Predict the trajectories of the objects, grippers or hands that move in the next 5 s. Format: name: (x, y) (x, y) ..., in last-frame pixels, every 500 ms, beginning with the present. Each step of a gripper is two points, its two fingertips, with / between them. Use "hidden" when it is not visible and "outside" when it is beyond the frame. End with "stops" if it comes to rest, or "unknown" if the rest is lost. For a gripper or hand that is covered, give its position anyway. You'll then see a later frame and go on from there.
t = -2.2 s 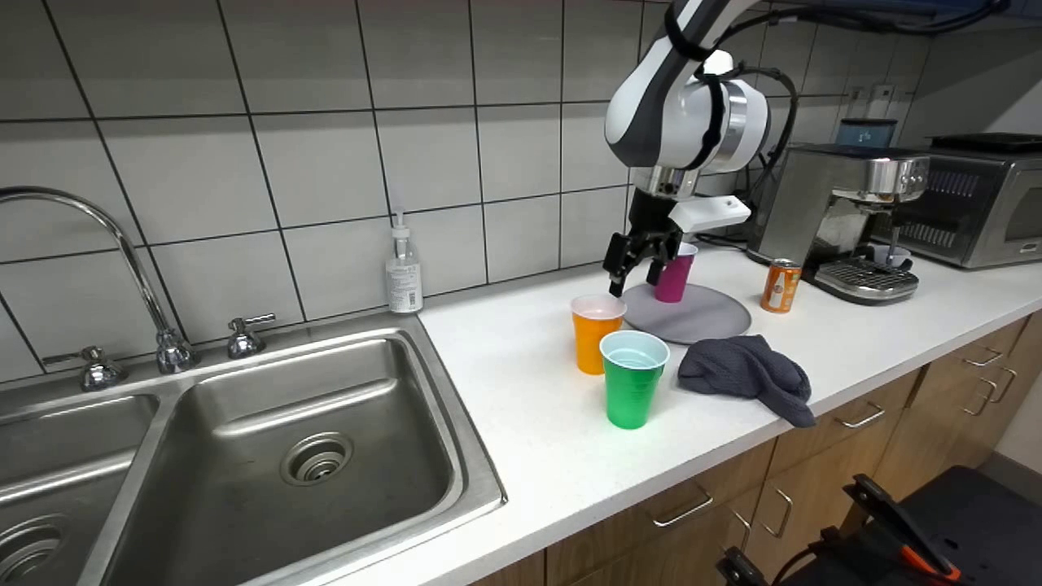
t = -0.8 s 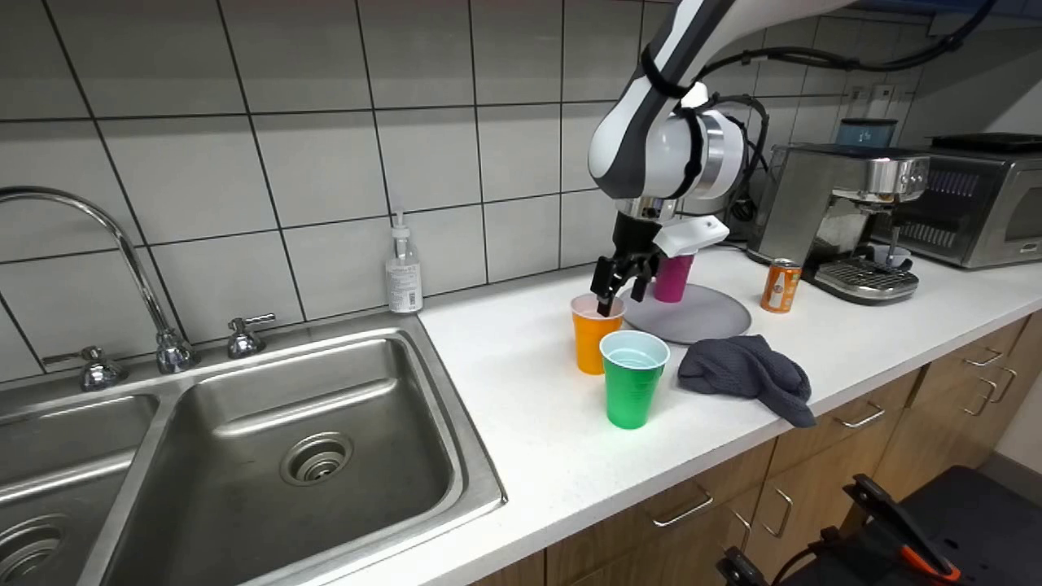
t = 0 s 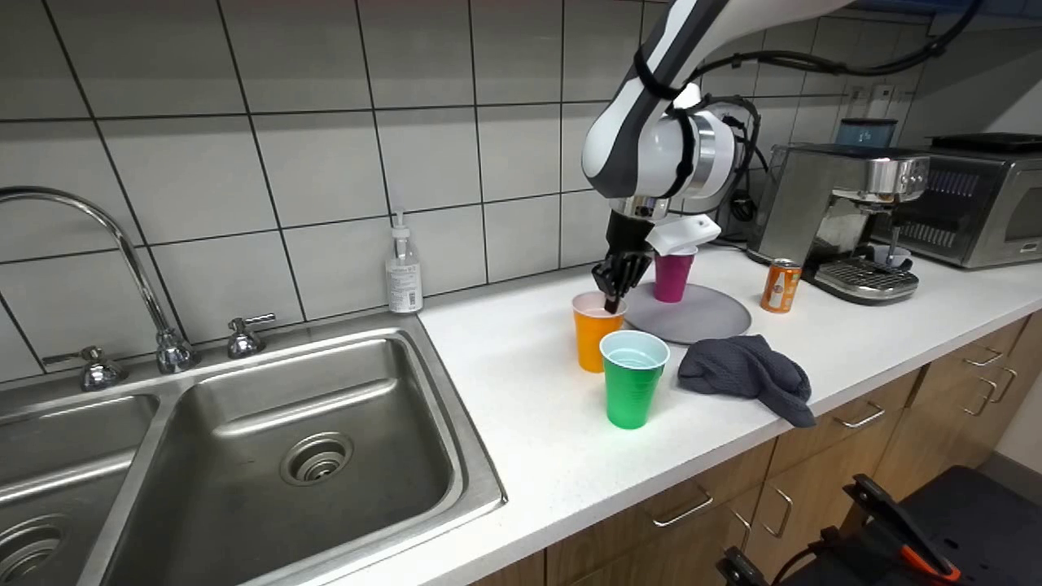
orange plastic cup: (597, 330) (594, 327) (590, 312) (596, 297) (605, 282) (616, 272) (628, 265) (642, 267) (643, 271) stops
gripper: (613, 310)/(611, 311) (610, 307)/(608, 308) (605, 294)/(604, 294) (610, 276)/(608, 276) (621, 264)/(619, 265) (635, 257)/(633, 257) (650, 253)/(648, 253) (665, 253)/(663, 253) (665, 258)/(663, 258) (663, 262)/(661, 262) (667, 267)/(665, 267)

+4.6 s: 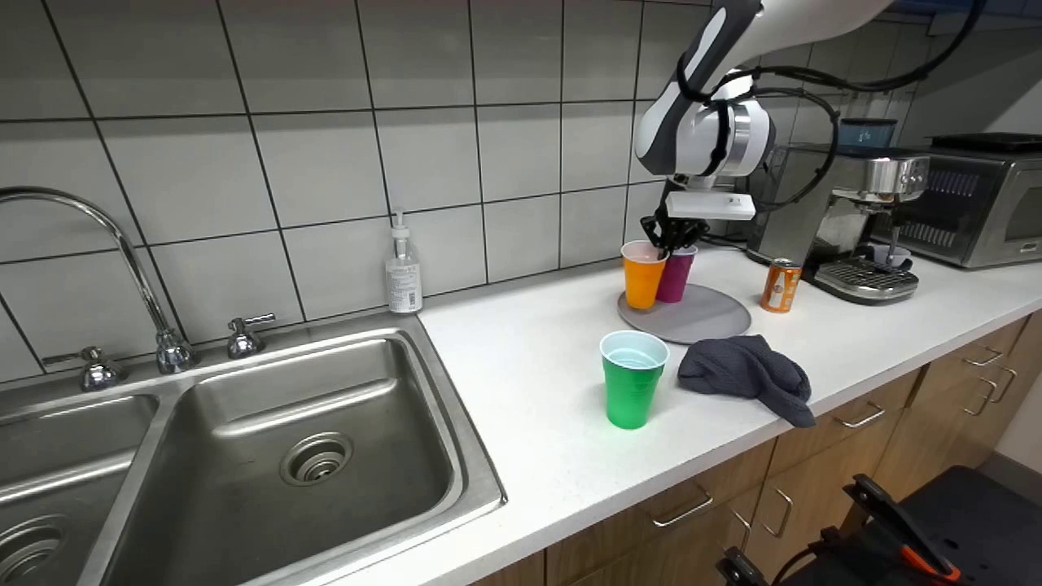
gripper: (664, 262)/(662, 262) (667, 268)/(665, 268) (671, 269)/(663, 270) (684, 265)/(652, 267) (689, 261)/(648, 262) (692, 253)/(651, 253) (691, 245)/(649, 245) (690, 247)/(647, 248) (700, 257)/(655, 259) (703, 268)/(658, 272) (696, 280)/(652, 287)

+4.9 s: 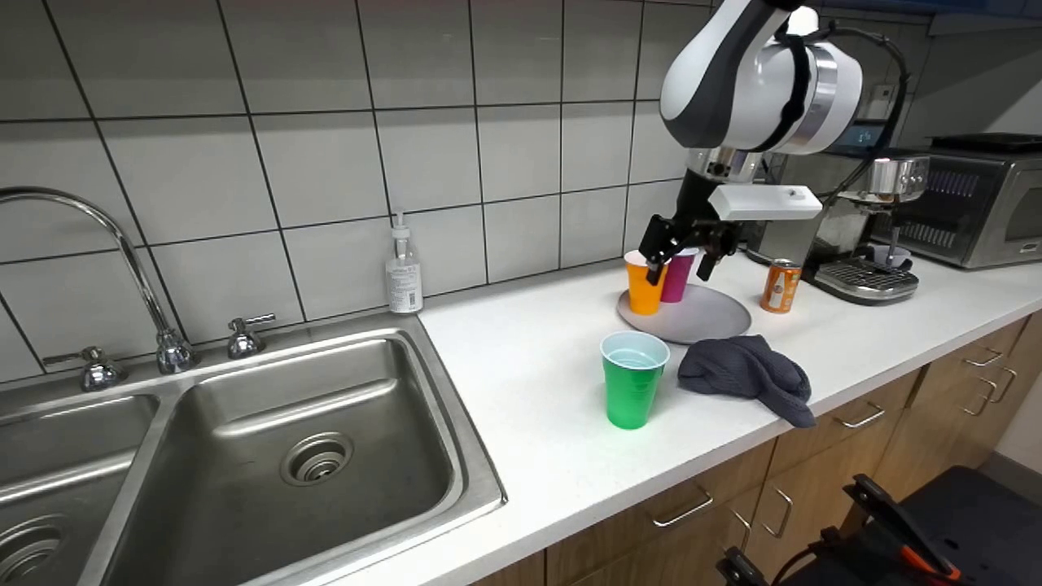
gripper: (699, 277)/(654, 283) (690, 291)/(647, 300) (688, 309)/(647, 321) (691, 318)/(651, 332) (694, 329)/(655, 344) (693, 332)/(655, 349) (688, 333)/(651, 350) (686, 337)/(652, 355) (674, 349)/(657, 358) (662, 348)/(660, 350) (656, 340)/(654, 341)

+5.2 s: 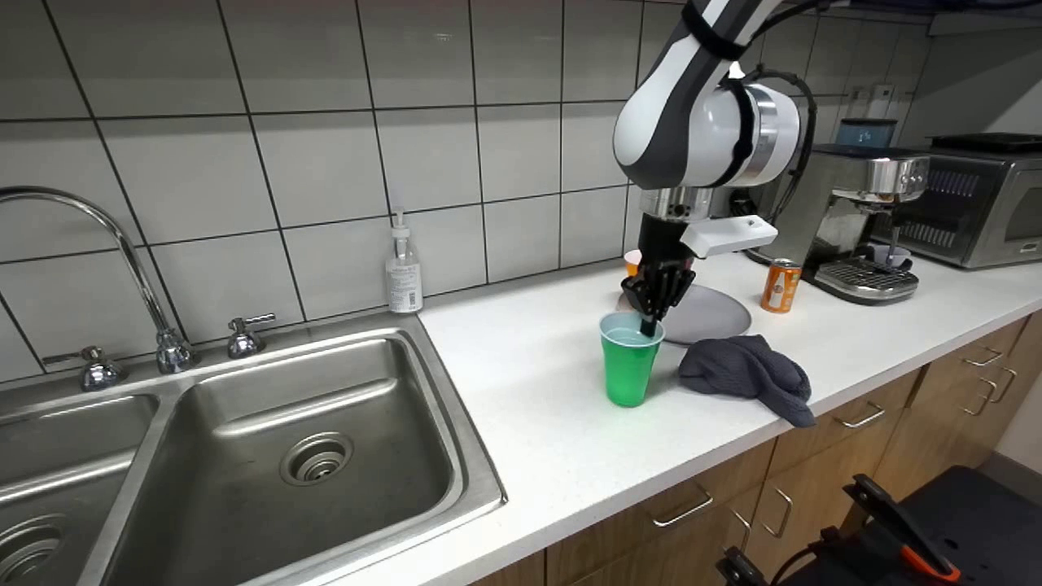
green plastic cup: (628, 356) (616, 323) (628, 303) (642, 285) (656, 285) (669, 286) (681, 286) (688, 286) (694, 287) (697, 290) (700, 293)
gripper: (651, 333)/(649, 334) (640, 305)/(637, 305) (648, 278)/(646, 279) (667, 271)/(664, 271) (683, 270)/(681, 270) (695, 272)/(692, 272) (706, 272)/(704, 272) (714, 272)/(711, 272) (721, 274)/(719, 274) stops

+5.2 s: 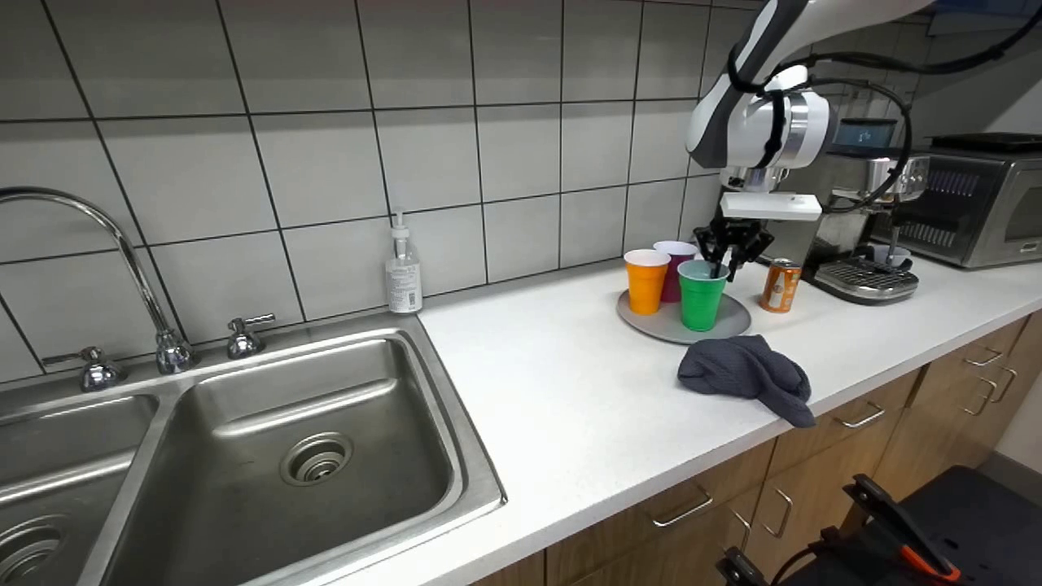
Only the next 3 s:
gripper: (728, 281)/(715, 280) (743, 273)/(704, 273) (749, 264)/(703, 263) (751, 254)/(704, 253) (741, 256)/(693, 257) (732, 264)/(684, 268) (726, 271)/(679, 280)

